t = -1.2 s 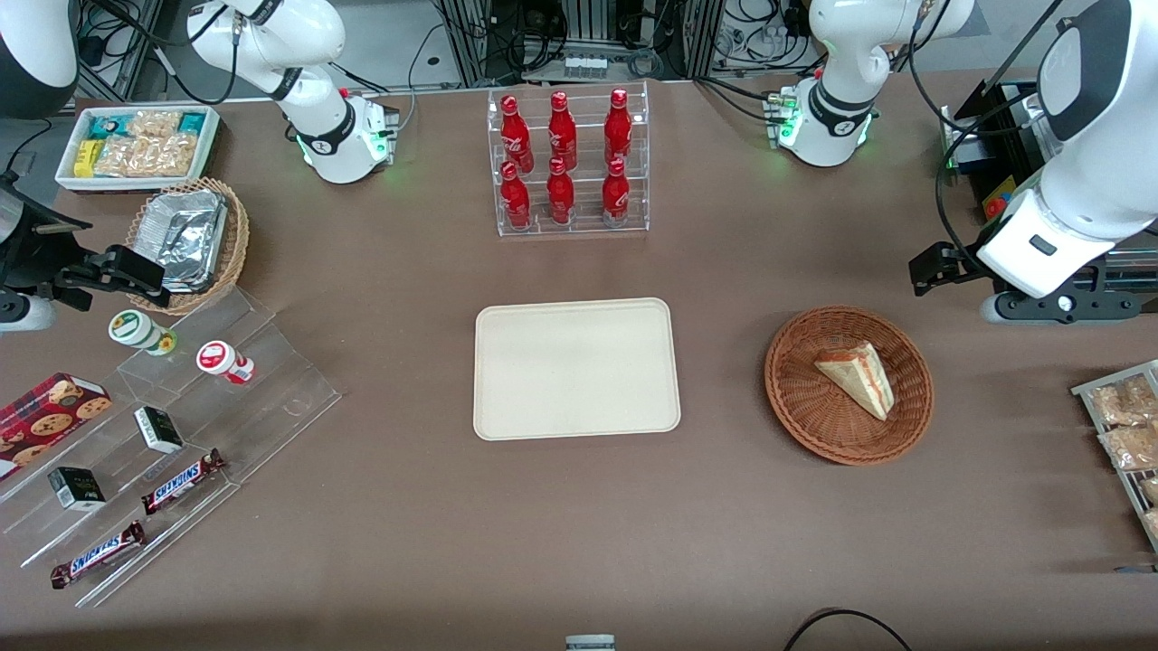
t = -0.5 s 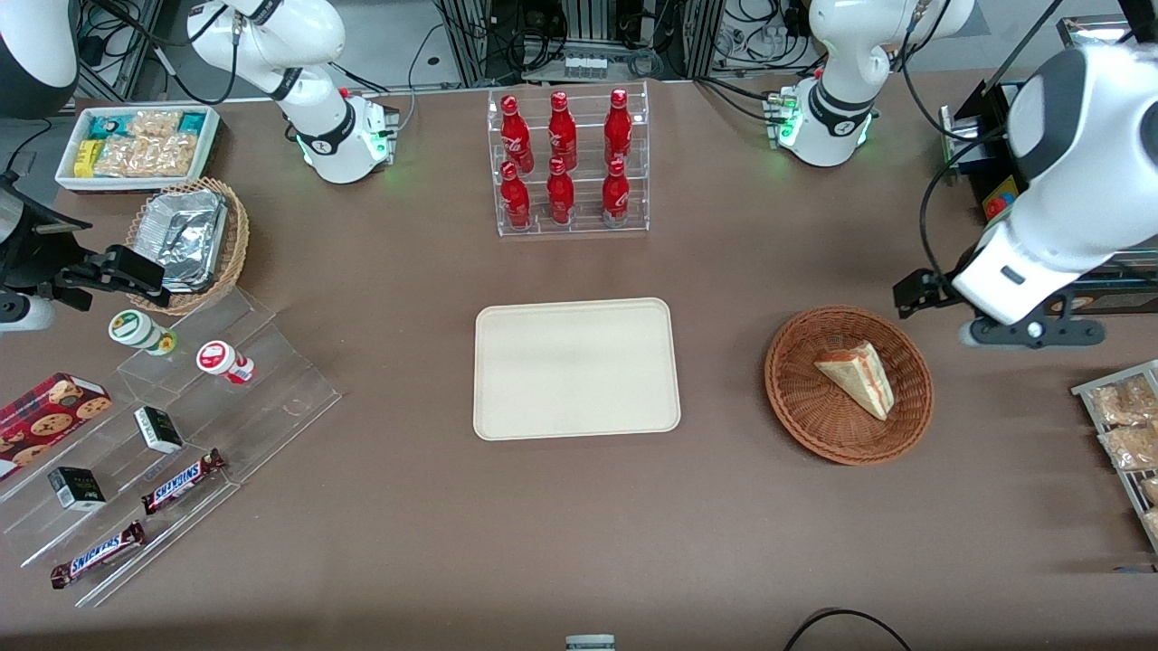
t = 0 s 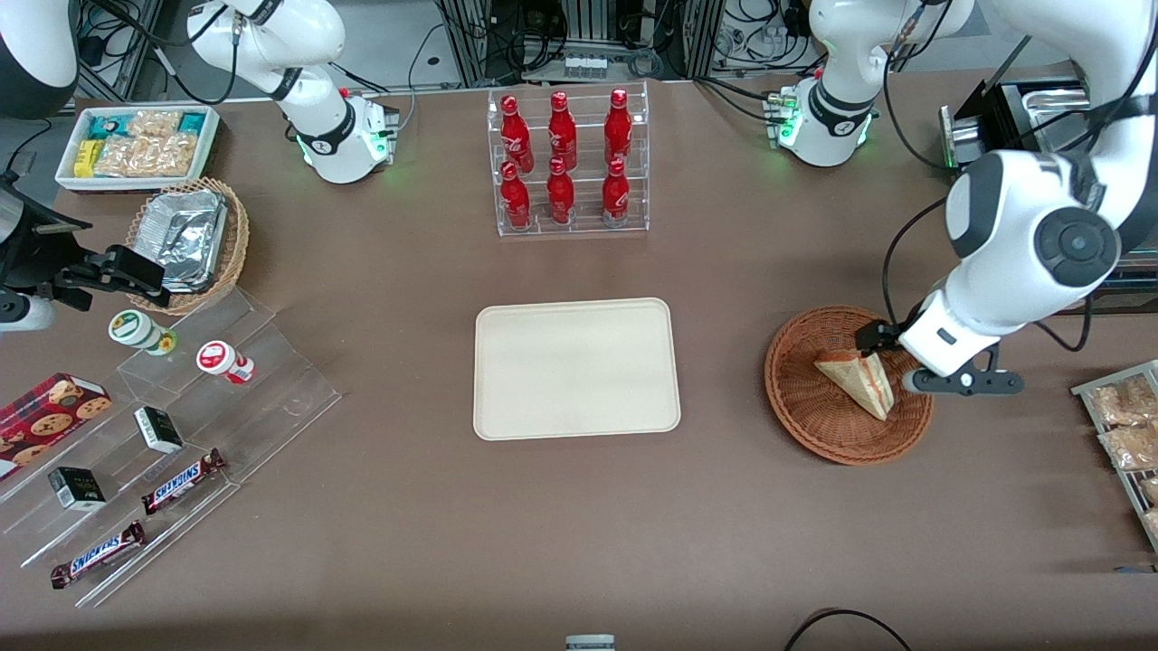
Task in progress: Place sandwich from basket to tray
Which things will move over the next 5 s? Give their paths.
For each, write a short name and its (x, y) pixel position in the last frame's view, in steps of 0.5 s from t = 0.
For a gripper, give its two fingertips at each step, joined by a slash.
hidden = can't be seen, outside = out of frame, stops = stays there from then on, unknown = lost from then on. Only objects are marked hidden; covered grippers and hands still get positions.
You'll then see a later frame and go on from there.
triangular sandwich: (859, 378) (859, 378) (859, 378) (859, 378) (859, 378) (860, 378) (859, 380) (806, 383) (710, 377) (622, 371) (584, 367)
gripper: (866, 351)/(926, 353) (850, 366)/(905, 361) (854, 371)/(898, 347) (861, 366)/(899, 336) (850, 380)/(882, 347) (843, 377)/(868, 349) (854, 368)/(864, 357) (798, 364)/(805, 359) (698, 350)/(706, 347) (609, 349)/(617, 348) (572, 343)/(581, 342)

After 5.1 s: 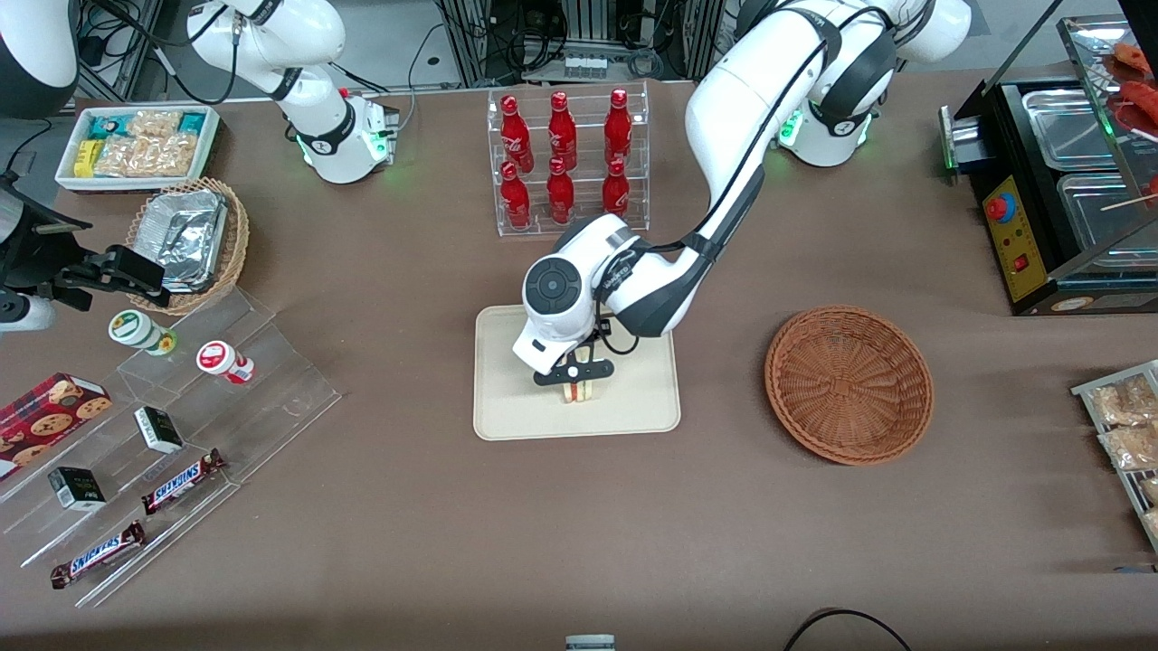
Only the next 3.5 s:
gripper: (571, 344)/(579, 342) (574, 350)/(582, 348) (567, 353)/(588, 348) (547, 352)/(596, 341) (611, 350)/(669, 346) (750, 359)/(813, 361) (856, 325)/(923, 329) (903, 294)/(975, 294)

